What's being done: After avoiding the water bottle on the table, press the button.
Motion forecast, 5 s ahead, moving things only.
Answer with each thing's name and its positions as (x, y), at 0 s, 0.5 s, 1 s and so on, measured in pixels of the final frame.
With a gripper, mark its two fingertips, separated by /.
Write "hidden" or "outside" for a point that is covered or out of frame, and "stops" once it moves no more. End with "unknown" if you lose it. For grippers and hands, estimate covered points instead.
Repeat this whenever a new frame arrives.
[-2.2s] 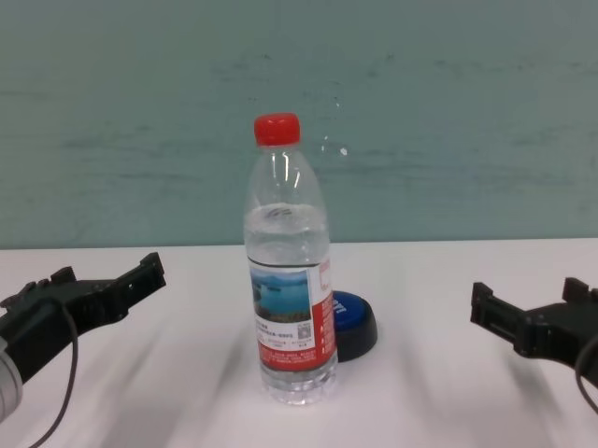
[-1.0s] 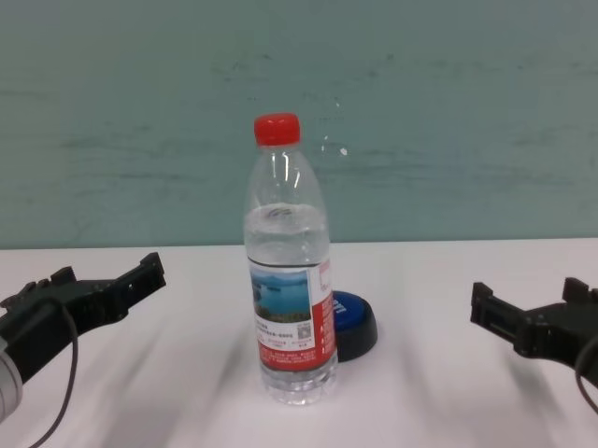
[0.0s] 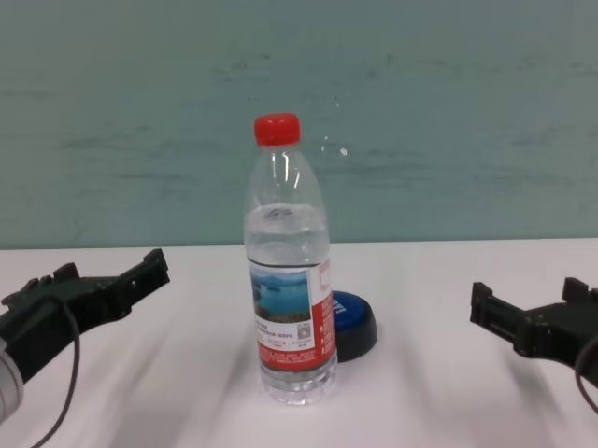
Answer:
robot's left gripper: (49, 252)/(136, 262) (44, 256)/(133, 268) (30, 259)/(120, 275) (17, 267)/(108, 287) (23, 278)/(114, 302) (43, 278)/(134, 304) (70, 271)/(161, 299) (94, 269)/(184, 298) (114, 266)/(205, 296) (124, 264)/(214, 294) (129, 263)/(219, 293)

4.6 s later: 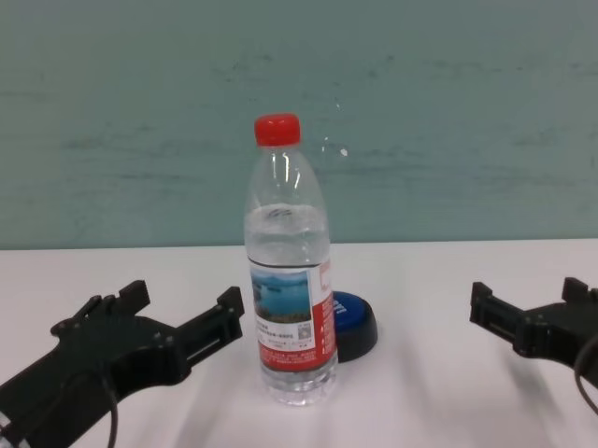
robot's left gripper: (126, 264)/(216, 293) (129, 263)/(219, 293) (126, 263)/(216, 292) (116, 256)/(206, 284) (97, 250)/(188, 276) (77, 249)/(168, 273) (56, 250)/(147, 271) (44, 246)/(134, 266) (45, 238)/(133, 258) (53, 233)/(138, 253) (65, 228)/(148, 249)

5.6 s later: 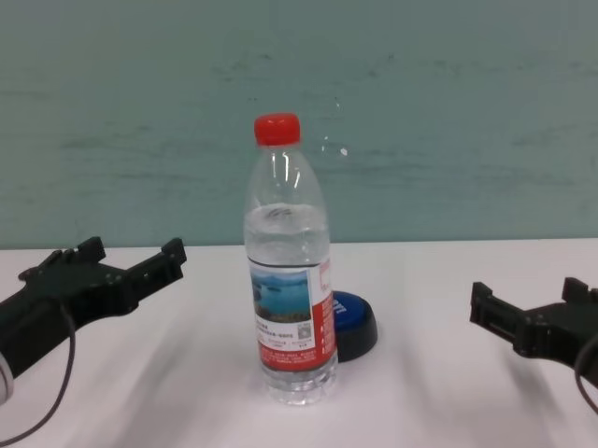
robot's left gripper: (81, 219)/(161, 241) (91, 208)/(168, 230) (97, 197)/(172, 219) (107, 187)/(180, 210) (123, 181)/(193, 206) (135, 176)/(204, 202) (146, 168)/(214, 194) (162, 162)/(230, 188) (168, 161)/(236, 187) (161, 165)/(229, 191) (130, 175)/(198, 197)

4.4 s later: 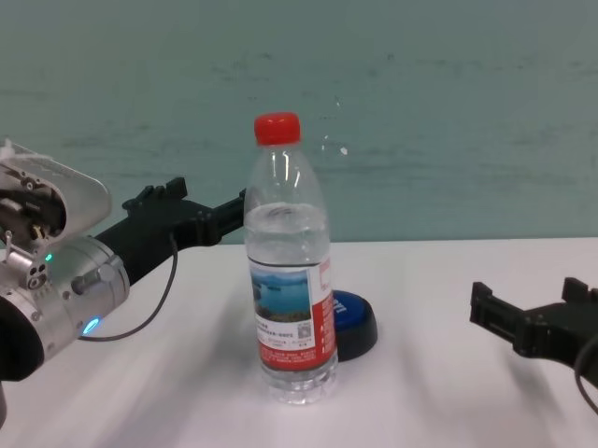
robot's left gripper: (164, 164)/(232, 190) (138, 173)/(206, 195) (96, 184)/(166, 202) (60, 198)/(132, 214) (32, 204)/(108, 220) (19, 207)/(98, 223) (17, 217)/(98, 234) (31, 236)/(114, 257) (48, 252)/(131, 277) (55, 262)/(139, 291) (55, 262)/(139, 291)

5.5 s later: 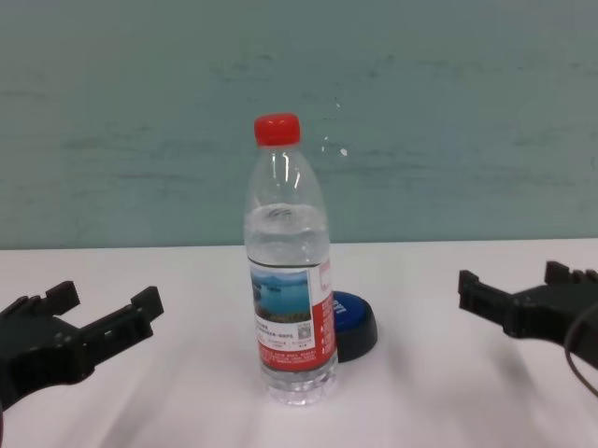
robot's right gripper: (456, 264)/(536, 259) (435, 244)/(511, 236) (415, 230)/(486, 221) (396, 222)/(463, 213) (372, 217)/(435, 207) (346, 227)/(406, 216) (328, 243)/(386, 232) (322, 258)/(379, 247) (321, 269)/(377, 260) (320, 270)/(376, 261) (326, 257)/(383, 247)

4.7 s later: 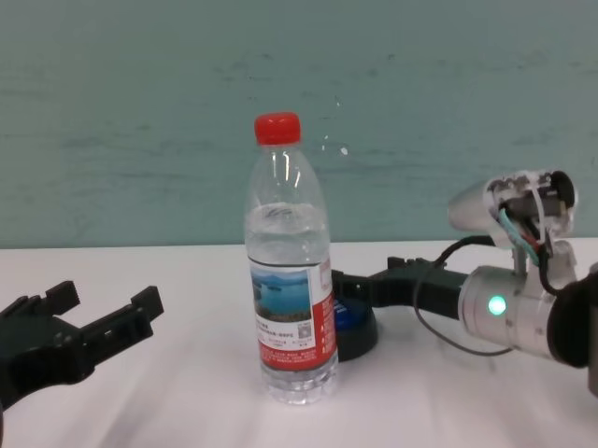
robot's right gripper: (321, 266)/(378, 256) (329, 250)/(387, 240) (342, 236)/(401, 225) (356, 224)/(417, 213) (365, 219)/(429, 208) (372, 222)/(439, 211) (377, 235)/(448, 222) (377, 246)/(451, 231) (376, 257)/(454, 240) (372, 267)/(451, 249) (359, 275)/(440, 258)

